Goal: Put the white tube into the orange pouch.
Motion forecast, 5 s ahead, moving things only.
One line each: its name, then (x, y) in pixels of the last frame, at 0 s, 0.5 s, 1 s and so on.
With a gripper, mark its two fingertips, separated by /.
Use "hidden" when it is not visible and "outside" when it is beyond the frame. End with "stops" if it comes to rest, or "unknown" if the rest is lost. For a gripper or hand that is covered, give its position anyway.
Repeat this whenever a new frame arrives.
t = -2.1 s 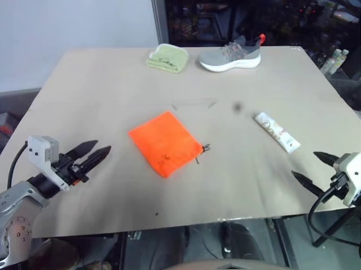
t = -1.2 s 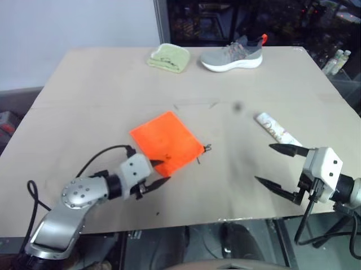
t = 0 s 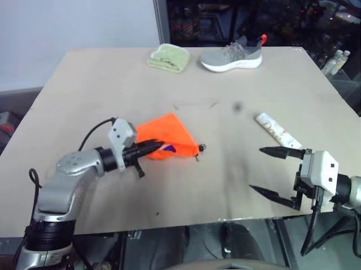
orange drawstring pouch: (165, 138) (166, 136) (166, 136) (166, 136) (165, 137) (165, 137) (166, 138) (169, 143) (160, 141) (152, 129) (153, 127)
white tube: (279, 133) (278, 133) (278, 133) (278, 133) (273, 131) (247, 142) (203, 157) (186, 150) (164, 144) (157, 133) (158, 131)
left gripper: (159, 140)/(165, 142) (159, 129)/(166, 133) (161, 123)/(169, 126) (161, 124)/(168, 127) (162, 126)/(168, 129) (163, 126)/(170, 129) (168, 132)/(175, 136) (177, 153)/(184, 157) (171, 146)/(177, 150) (151, 104)/(156, 105) (152, 102)/(158, 103)
right gripper: (259, 149)/(249, 185) (274, 127)/(253, 145) (276, 129)/(268, 137) (279, 133)/(270, 141) (276, 132)/(269, 137) (254, 142)/(247, 149) (216, 156)/(209, 165) (202, 152)/(198, 158) (190, 139)/(184, 148) (212, 121)/(199, 137) (196, 131)/(187, 143)

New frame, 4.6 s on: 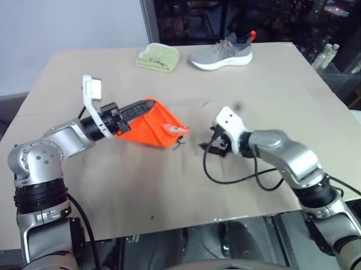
orange drawstring pouch: (151, 126) (153, 127) (154, 127) (153, 126) (152, 124) (157, 128) (169, 131) (193, 117) (196, 117) (188, 123) (184, 124)
white tube: (156, 130) (158, 131) (159, 131) (158, 130) (157, 129) (160, 132) (169, 132) hidden (188, 125) (186, 125) (183, 125)
left gripper: (150, 101)/(156, 101) (152, 102)/(158, 103) (152, 102)/(158, 103) (149, 100)/(156, 101) (147, 97)/(153, 98) (153, 104)/(159, 105) (164, 115)/(172, 119) (164, 121)/(171, 129) (177, 71)/(191, 91) (194, 42)/(206, 65) (202, 55)/(206, 70)
right gripper: (210, 128)/(199, 145) (192, 132)/(184, 143) (187, 133)/(179, 142) (189, 132)/(180, 143) (187, 133)/(180, 141) (192, 126)/(189, 129) (195, 73)/(192, 77) outside (191, 26)/(188, 32) (198, 41)/(195, 46) (206, 60)/(203, 64)

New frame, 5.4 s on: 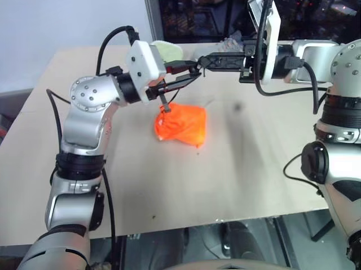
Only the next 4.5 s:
orange drawstring pouch: (182, 124) (182, 125) (185, 122) (184, 122) (184, 122) (185, 122) (191, 121) (191, 117) (186, 106) (185, 110)
left gripper: (198, 64)/(201, 74) (190, 71)/(194, 80) (183, 71)/(192, 89) (196, 58)/(205, 78) (200, 62)/(208, 80) (200, 73)/(204, 81) (187, 101)/(190, 106) (183, 103)/(186, 107) (196, 102)/(199, 106) (171, 125)/(180, 136)
right gripper: (202, 58)/(200, 62) (199, 65)/(196, 69) (210, 46)/(207, 50) (209, 56)/(207, 60) (210, 58)/(207, 62) (213, 54)/(210, 57) (217, 14)/(214, 18) (232, 3)/(229, 4) (261, 18)/(258, 22) (288, 119)/(275, 132)

